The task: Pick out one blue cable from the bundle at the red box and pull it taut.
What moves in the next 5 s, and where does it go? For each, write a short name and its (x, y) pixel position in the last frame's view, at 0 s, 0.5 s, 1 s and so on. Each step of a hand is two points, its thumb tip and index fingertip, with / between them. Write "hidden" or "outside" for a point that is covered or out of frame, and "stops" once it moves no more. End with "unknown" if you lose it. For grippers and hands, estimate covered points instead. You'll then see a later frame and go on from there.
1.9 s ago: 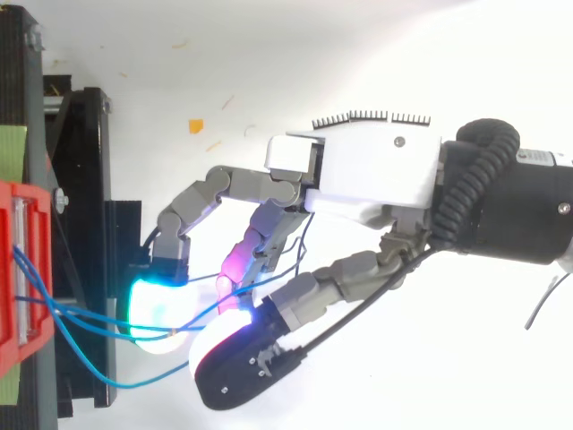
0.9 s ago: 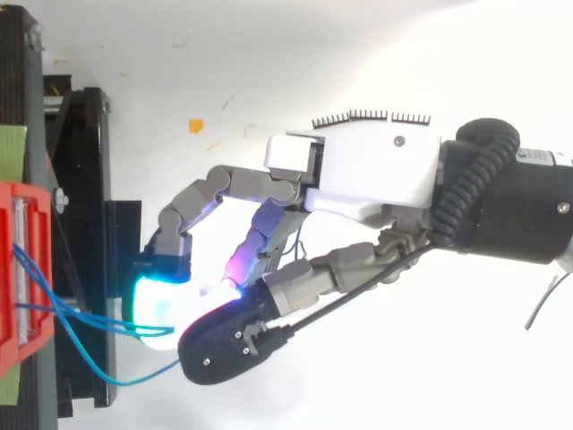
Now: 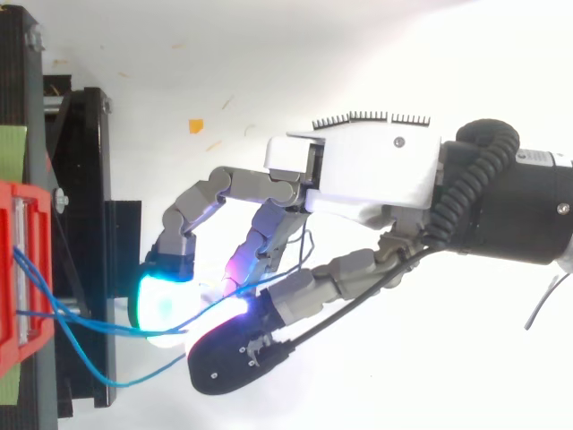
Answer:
blue cable: (172, 330) (177, 330) (184, 333) (192, 336) (186, 342) (184, 343) (186, 339) (182, 336) (177, 340) (174, 342) (178, 339)
blue cable with yellow tag: (176, 332) (181, 339) (185, 345) (190, 352) (182, 357) stops
robot hand with glowing fingertips: (191, 353)/(169, 339) (195, 357)/(170, 340) (205, 368)/(182, 341) (214, 379)/(193, 342) (208, 369)/(185, 347) (204, 366)/(181, 348) (205, 372)/(182, 345) (196, 370)/(178, 341) (189, 359)/(177, 340) (184, 349)/(175, 339) (183, 346)/(178, 337)

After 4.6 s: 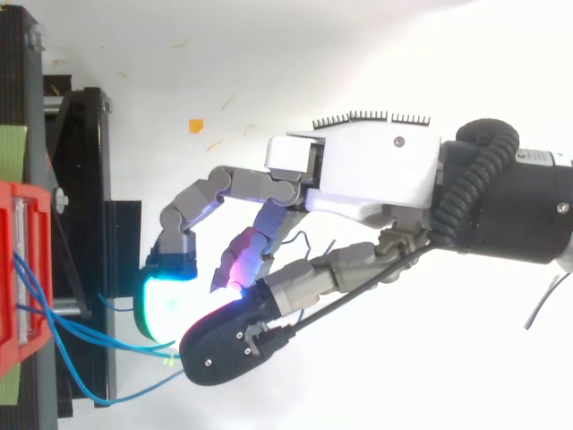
blue cable: (174, 342) (180, 338) (183, 340) (192, 339) (195, 337) (198, 336) (199, 335) (194, 326) (190, 327) (192, 333) (193, 334)
robot hand with glowing fingertips: (183, 348)/(175, 339) (183, 346)/(178, 337) (184, 349)/(179, 337) (197, 364)/(187, 336) (201, 362)/(191, 335) (202, 356)/(194, 334) (202, 352)/(197, 334) (196, 343)/(198, 335) (187, 327)/(198, 335) (189, 330)/(198, 335) (192, 336)/(199, 335)

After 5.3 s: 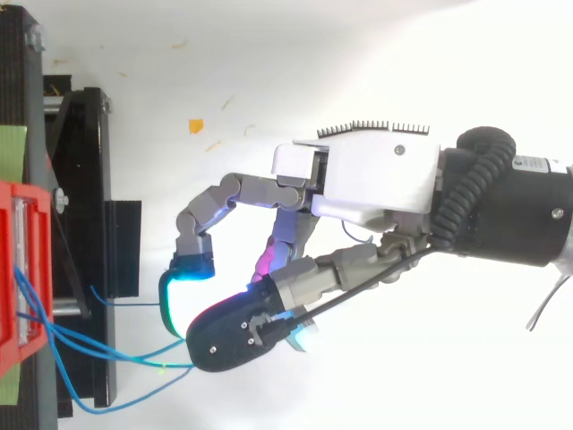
blue cable: (193, 335) (195, 335) (196, 334) (207, 338) (229, 331) (236, 326) (230, 329) (224, 332) stops
blue cable with yellow tag: (183, 365) (183, 366) (183, 366) (187, 371) (196, 357) (199, 350) (196, 358) (193, 367) stops
robot hand with glowing fingertips: (191, 335)/(199, 335) (197, 348)/(199, 335) (198, 350)/(198, 336) (212, 355)/(209, 339) (260, 340)/(250, 324) (280, 331)/(265, 315) (270, 337)/(252, 318) (261, 343)/(240, 321) (257, 346)/(235, 322) stops

